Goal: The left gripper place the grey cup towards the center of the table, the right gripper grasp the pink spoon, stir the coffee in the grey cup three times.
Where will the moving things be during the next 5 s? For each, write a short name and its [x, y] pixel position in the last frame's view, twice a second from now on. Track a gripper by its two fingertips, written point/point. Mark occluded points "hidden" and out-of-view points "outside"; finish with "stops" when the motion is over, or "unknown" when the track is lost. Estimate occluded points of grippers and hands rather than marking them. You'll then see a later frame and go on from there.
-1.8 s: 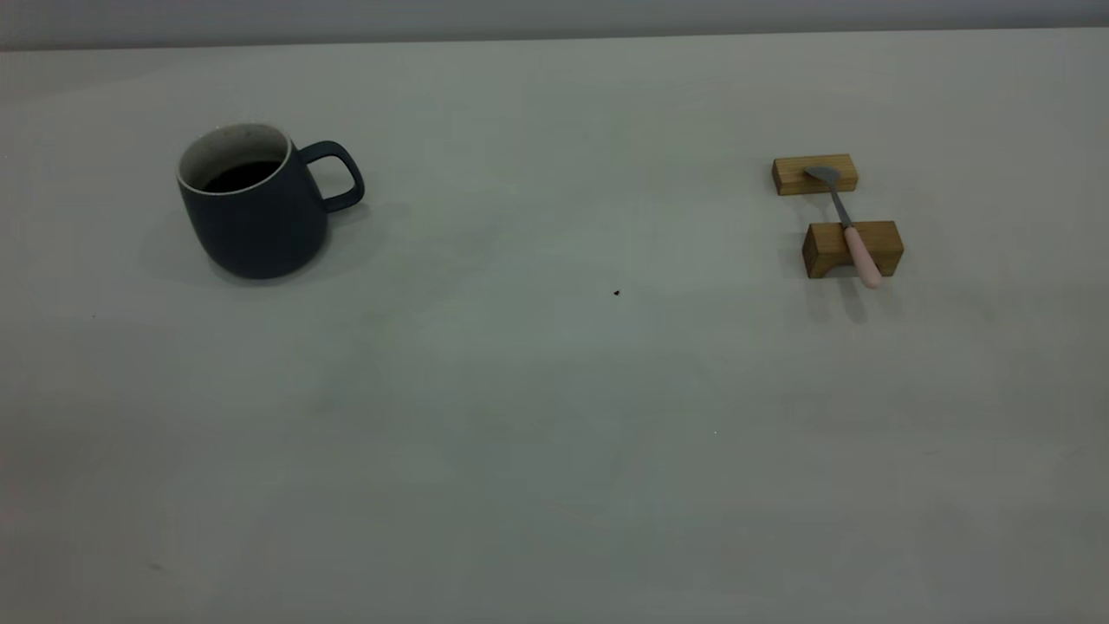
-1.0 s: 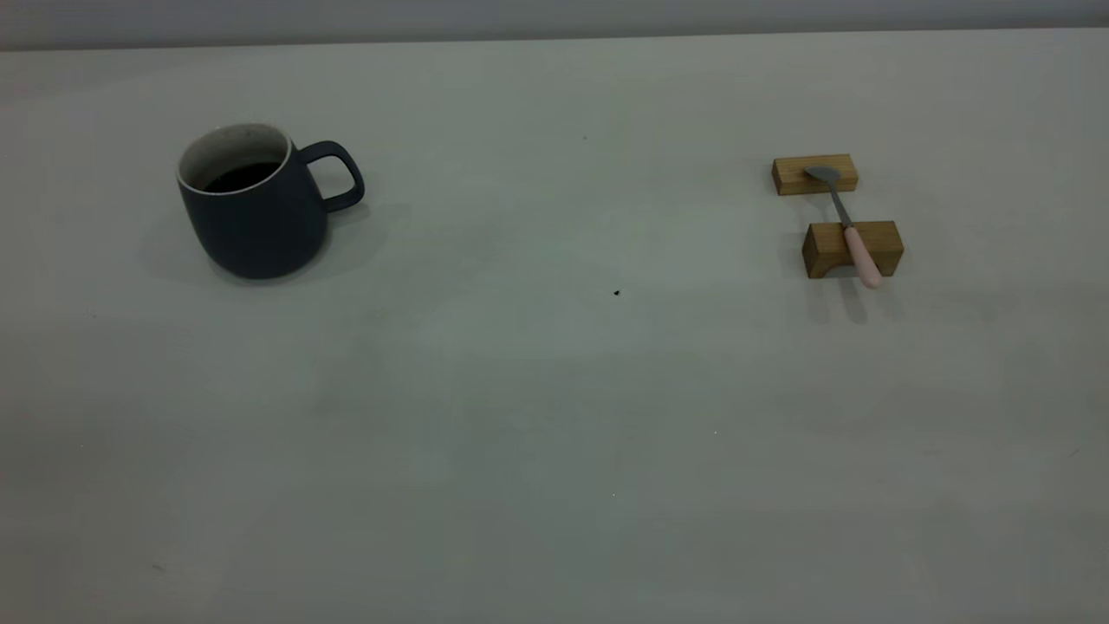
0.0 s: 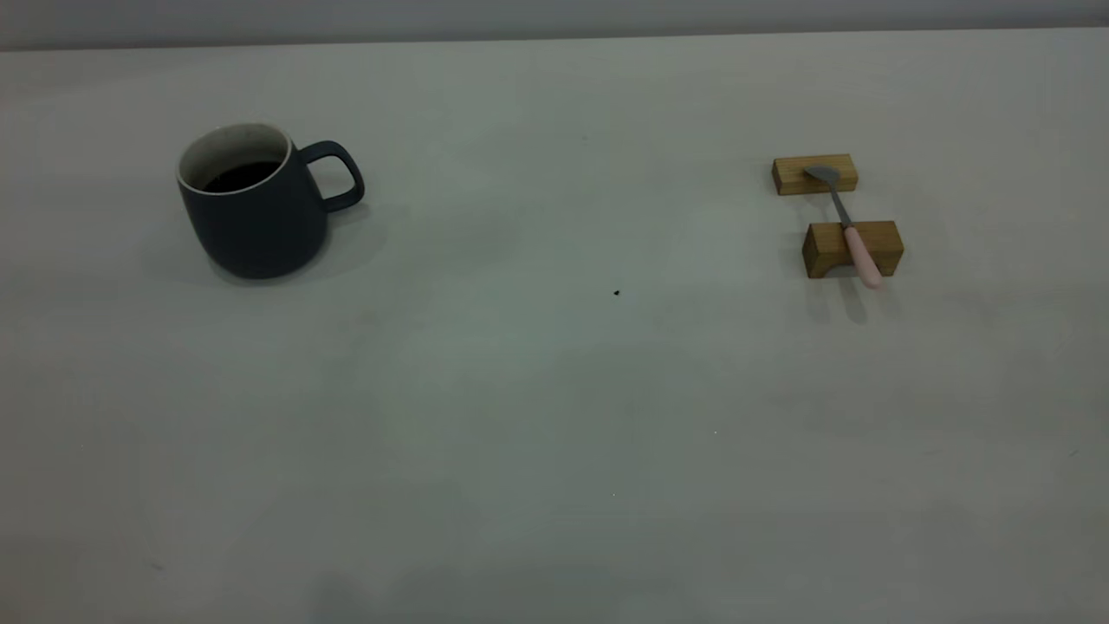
dark grey cup of coffee: [265, 199] [265, 199] [265, 199] [265, 199] [265, 199] [287, 198] [354, 200] [458, 209] [525, 206] stops
robot's left gripper: outside outside outside/[22, 8] [73, 139]/[82, 184] [156, 130]/[151, 190] [193, 146]/[183, 205] [273, 153]/[262, 212] [391, 163]/[386, 225] [450, 158]/[453, 221] outside/[348, 21] outside

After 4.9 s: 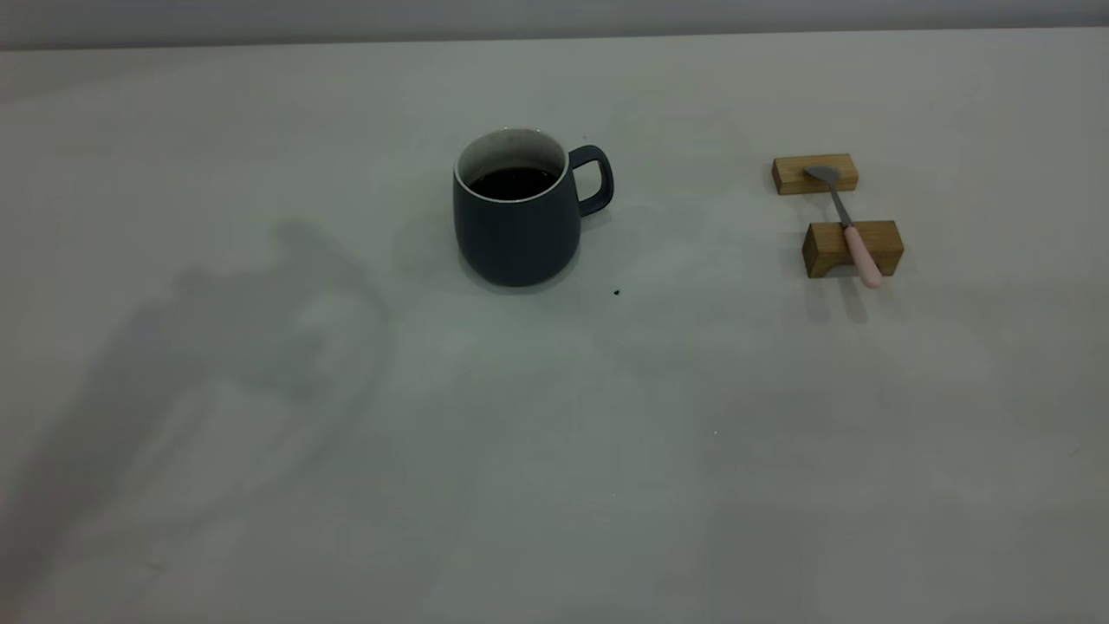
robot's right gripper: outside outside outside outside outside outside outside outside [1002, 175]/[1104, 163] [831, 271]/[908, 254] [842, 251]/[916, 233]

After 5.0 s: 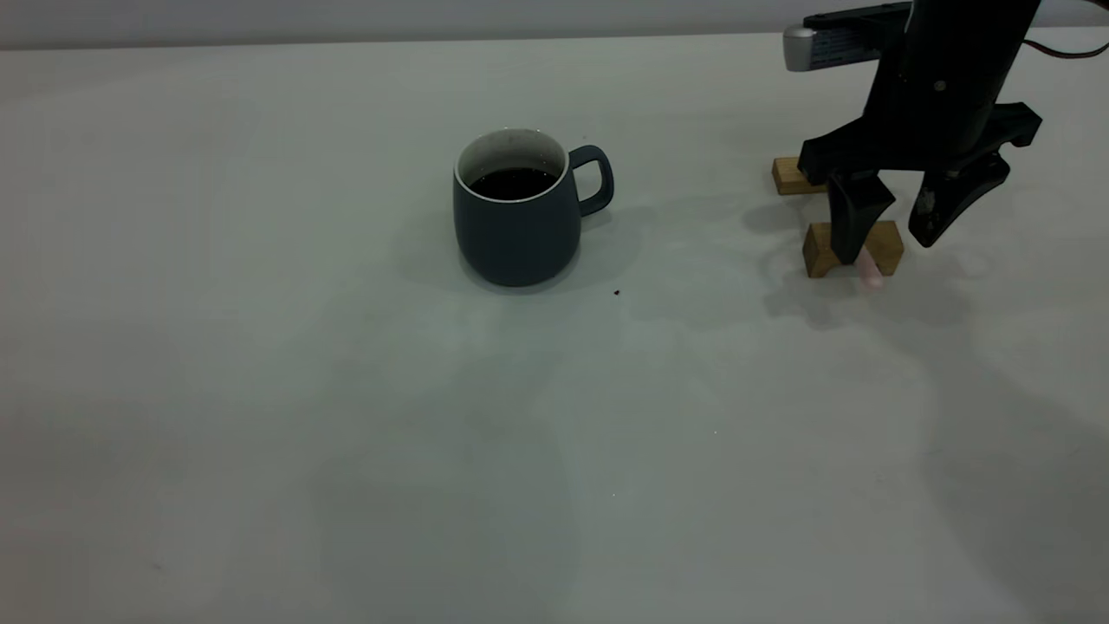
pink-handled spoon: [847, 227] [847, 227] [868, 189] hidden hidden hidden [453, 33] [454, 89] [490, 123] [507, 140] [498, 128]
robot's right gripper: [843, 252]/[917, 234] [839, 287]/[905, 270] [882, 223]/[897, 219] outside outside outside outside [413, 8]/[409, 19] [441, 67]/[437, 77] [476, 95]/[473, 105] [463, 65]/[461, 77]

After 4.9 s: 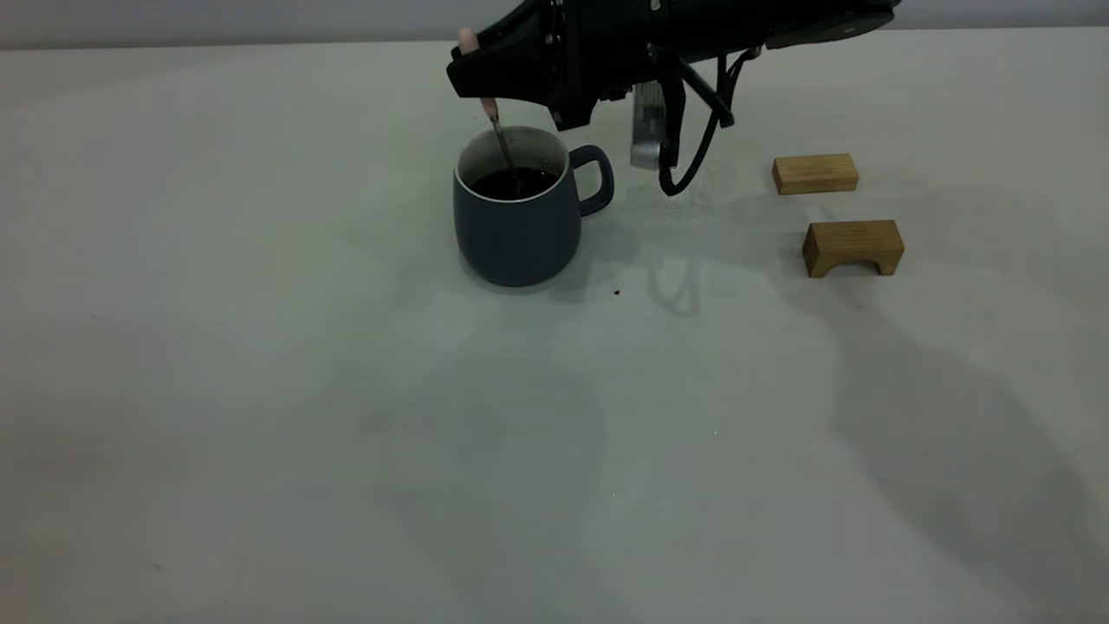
pink-handled spoon: [497, 127] [502, 133] [509, 132] [518, 144] [527, 156] [526, 170] [503, 180] [478, 179] stops
robot's right gripper: [462, 66]/[459, 77] [476, 80]/[473, 88] [471, 74]/[469, 87] [454, 72]/[451, 81] [462, 76]/[461, 88] [488, 124]/[491, 138] [480, 105]/[499, 167] outside/[651, 9] outside outside outside

